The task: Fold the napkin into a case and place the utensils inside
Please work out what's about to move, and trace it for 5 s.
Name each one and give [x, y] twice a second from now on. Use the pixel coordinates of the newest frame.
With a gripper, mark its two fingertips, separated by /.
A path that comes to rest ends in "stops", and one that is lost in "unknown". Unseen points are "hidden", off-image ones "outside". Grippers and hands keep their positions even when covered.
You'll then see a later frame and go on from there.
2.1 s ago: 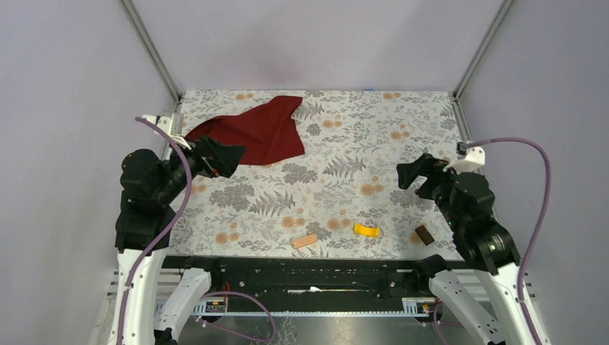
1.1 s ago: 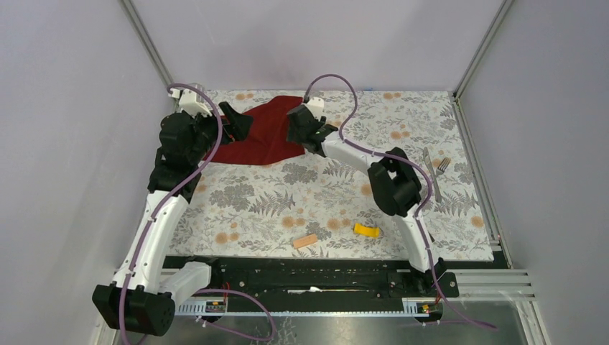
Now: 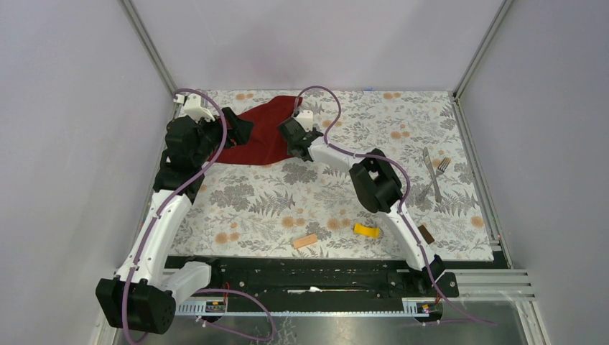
dark red napkin: [255, 132] [268, 140] [277, 146] [277, 146] [277, 146] [277, 146] [277, 146] [277, 146] [277, 147] stops
robot's left gripper: [227, 125]/[251, 122] [228, 128]/[252, 124] [234, 134]/[257, 130] stops
robot's right gripper: [296, 150]/[308, 150] [318, 157]/[318, 157] [337, 156]/[351, 159] [329, 162]/[348, 166] [338, 170]/[354, 176] [333, 168]/[349, 176] [340, 170]/[347, 173] [340, 168]/[348, 171] [328, 159]/[347, 165] [328, 168]/[345, 173] [341, 168]/[357, 173]

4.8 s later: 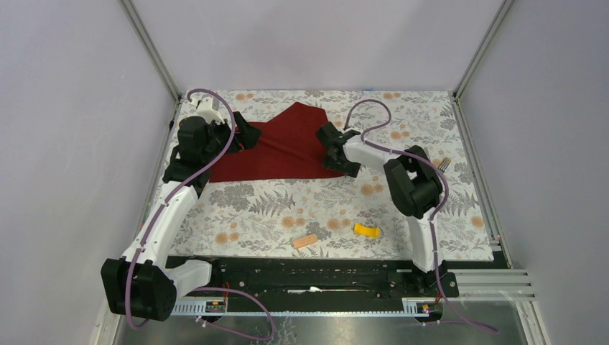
dark red napkin: [277, 148] [289, 152] [296, 157] [297, 158] [297, 158] [297, 159] [295, 158] [282, 153] [276, 165] [277, 156] [280, 148]
robot's left gripper: [238, 134]/[260, 130] [234, 136]/[257, 132] [243, 161]/[267, 153] [218, 198]/[239, 183] [224, 195]/[237, 187] [222, 190]/[230, 184] [231, 182]/[231, 182] [167, 109]/[167, 109] [163, 79]/[163, 79] [199, 95]/[199, 95] [197, 107]/[212, 92]
robot's right gripper: [334, 170]/[353, 176] [350, 168]/[351, 168] [354, 183]/[354, 183] [351, 183]/[351, 183] [349, 184]/[349, 184] [348, 184]/[348, 184] [344, 181]/[344, 181] [354, 118]/[354, 118] [337, 74]/[337, 74] [327, 87]/[327, 87] [339, 91]/[356, 98]

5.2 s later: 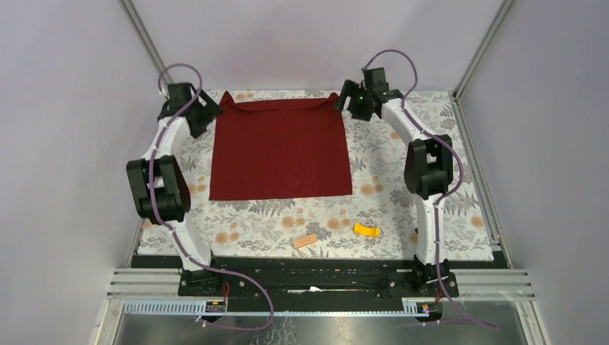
dark red napkin: [281, 149] [274, 159] [269, 167] [270, 169] [272, 171] [271, 169] stops
robot's left gripper: [206, 129]/[222, 113] [226, 180]/[241, 162] [218, 211]/[231, 189] [216, 148]/[225, 127] [222, 139]/[225, 120] [210, 98]/[214, 82] [218, 140]/[227, 120] [233, 170]/[255, 162] [220, 172]/[245, 167] [219, 172]/[244, 167] [214, 175]/[240, 167]
robot's right gripper: [333, 110]/[351, 117] [317, 167]/[335, 170] [327, 195]/[345, 198] [292, 119]/[309, 126] [285, 111]/[300, 120] [288, 92]/[303, 97] [307, 108]/[328, 114] [334, 196]/[359, 202] [340, 198]/[357, 204] [342, 199]/[354, 203] [347, 202]/[347, 202]

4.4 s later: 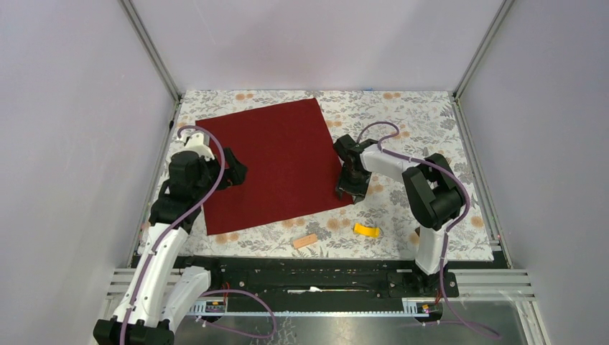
dark red napkin: [269, 166] [269, 166] [269, 166] [268, 165] [268, 165] [268, 165] [268, 165] [259, 158] [247, 156] [261, 162] [279, 157]
robot's left gripper: [220, 172]/[245, 167] [216, 172]/[242, 166] [208, 225]/[225, 205] [203, 242]/[211, 226] [208, 239]/[212, 230] [206, 240]/[212, 228] [209, 230]/[209, 230] [180, 180]/[180, 180] [109, 125]/[109, 125] [185, 92]/[185, 92] [211, 111]/[211, 111]
robot's right gripper: [341, 199]/[354, 203] [347, 202]/[348, 202] [344, 201]/[344, 201] [333, 196]/[333, 196] [332, 196]/[332, 196] [332, 196]/[332, 196] [335, 199]/[335, 199] [339, 168]/[339, 168] [367, 106]/[367, 106] [345, 86]/[345, 86] [335, 101]/[335, 101]

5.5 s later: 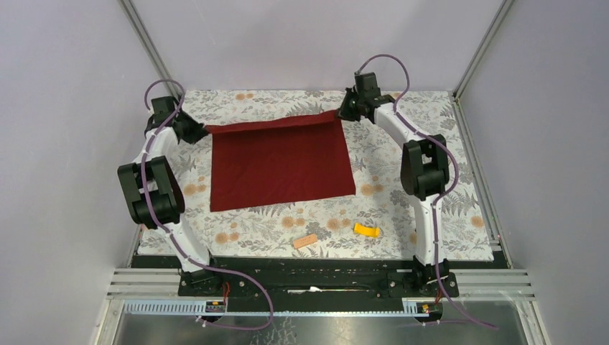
dark red napkin: [282, 162] [282, 170] [282, 172] [282, 173] stops
robot's left gripper: [208, 132]/[208, 132] [220, 187]/[220, 187] [213, 197]/[213, 197] [215, 206]/[215, 206] [211, 207]/[211, 207] [212, 213]/[212, 213] [214, 216]/[214, 216] [213, 217]/[213, 216] [196, 219]/[208, 199] [207, 210]/[220, 191] [205, 220]/[219, 200]
robot's right gripper: [336, 116]/[336, 116] [343, 162]/[343, 162] [347, 177]/[347, 177] [348, 183]/[348, 183] [346, 184]/[346, 184] [346, 185]/[346, 185] [346, 189]/[346, 189] [346, 189]/[346, 189] [346, 183]/[357, 186] [329, 180]/[344, 185] [336, 182]/[349, 189]

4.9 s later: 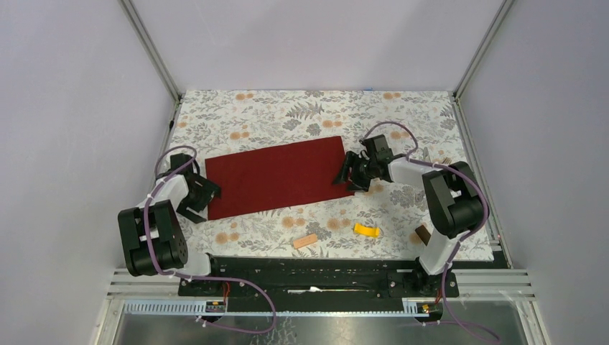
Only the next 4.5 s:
dark red napkin: [279, 177] [290, 179] [290, 179] [289, 179] [285, 178] [284, 177] [285, 177] [295, 178] [306, 182] [306, 182]
robot's left gripper: [205, 220]/[218, 200] [206, 207]/[224, 189] [245, 158]/[255, 142] [229, 160]/[237, 143] [227, 159]/[234, 141] [223, 158]/[237, 142] [236, 157]/[257, 151] [239, 159]/[260, 152] [242, 158]/[262, 152] [243, 157]/[263, 150]
robot's right gripper: [334, 183]/[347, 189] [341, 176]/[361, 184] [316, 140]/[329, 150] [328, 129]/[337, 142] [340, 121]/[348, 136] [346, 136]/[363, 147] [330, 177]/[348, 180] [347, 183]/[366, 190] [359, 173]/[384, 176] [359, 171]/[378, 172]

